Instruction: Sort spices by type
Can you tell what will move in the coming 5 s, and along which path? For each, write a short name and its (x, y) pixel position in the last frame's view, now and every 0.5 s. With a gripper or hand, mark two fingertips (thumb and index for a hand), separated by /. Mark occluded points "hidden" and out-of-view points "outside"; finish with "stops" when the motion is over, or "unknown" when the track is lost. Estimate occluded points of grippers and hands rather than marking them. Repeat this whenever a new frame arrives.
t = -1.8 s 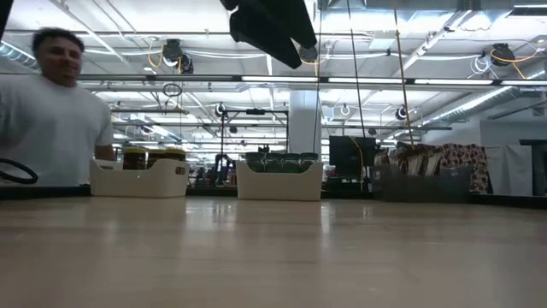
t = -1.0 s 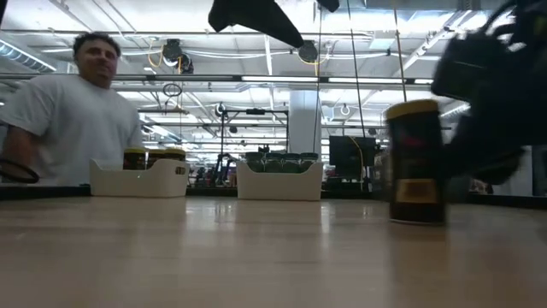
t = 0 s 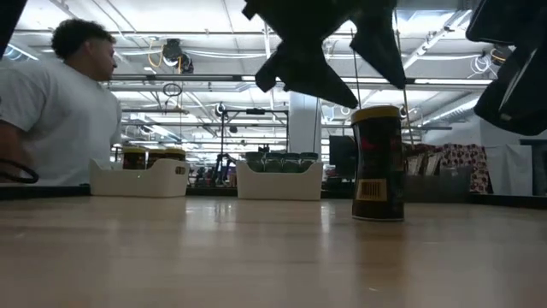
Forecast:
dark spice canister with yellow lid: (378, 163) (378, 163) (378, 163) (378, 163) (382, 164) (369, 143) (329, 90) (289, 37) (195, 56) (155, 97) (141, 126)
bystander's hand: outside outside outside outside outside (110, 92)/(119, 87) (128, 113)/(135, 114) (145, 134)/(151, 140) outside outside outside
robot's left gripper: (358, 103)/(404, 82) (363, 110)/(408, 100) (361, 105)/(404, 97) (367, 113)/(410, 103) (374, 135)/(419, 126) (373, 136)/(415, 128) (367, 120)/(404, 110) (289, 30)/(313, 12) (190, 46)/(211, 43) (139, 85)/(158, 85) (136, 123)/(154, 125)
robot's right gripper: (508, 109)/(508, 109) (520, 105)/(520, 105) (522, 105)/(522, 105) (522, 105)/(522, 105) (522, 104)/(522, 104) (523, 105)/(523, 105) (533, 105)/(533, 105) (532, 104)/(532, 104) outside (456, 87)/(456, 87) (402, 66)/(402, 66)

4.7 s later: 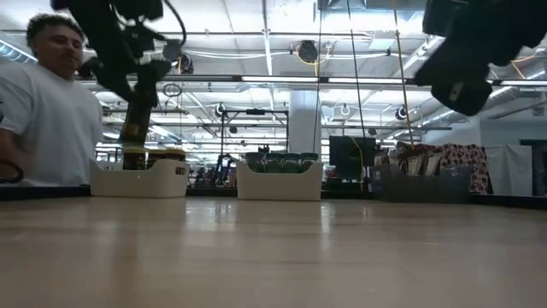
dark spice canister with yellow lid: (139, 114) (142, 134) (145, 155) (148, 168) stops
robot's left gripper: (139, 102)/(157, 104) (136, 127)/(154, 129) (146, 138)/(164, 139) (145, 155)/(165, 157) (144, 156)/(169, 159) (146, 129)/(171, 128) (181, 113)/(202, 100) (215, 73)/(227, 45) (207, 45)/(213, 20) (187, 50)/(190, 38) (169, 66)/(169, 63)
robot's right gripper: (420, 79)/(420, 79) (400, 63)/(400, 63) (399, 61)/(399, 61) (400, 61)/(400, 61) (401, 62)/(401, 62) (402, 58)/(402, 58) (386, 65)/(386, 65) (361, 54)/(361, 54) (357, 47)/(357, 47) (376, 65)/(376, 65) (390, 85)/(390, 85)

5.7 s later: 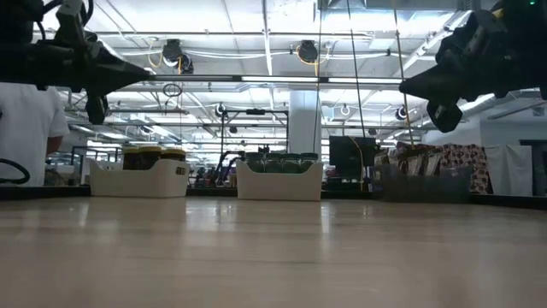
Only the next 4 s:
robot's left gripper: (150, 75)/(150, 74) (147, 82)/(147, 81) (146, 84)/(146, 84) (147, 88)/(147, 87) stops
robot's right gripper: (400, 86)/(400, 86) (406, 89)/(406, 89) (413, 107)/(413, 107) (416, 102)/(416, 102) (414, 106)/(414, 106) (415, 113)/(415, 113) stops

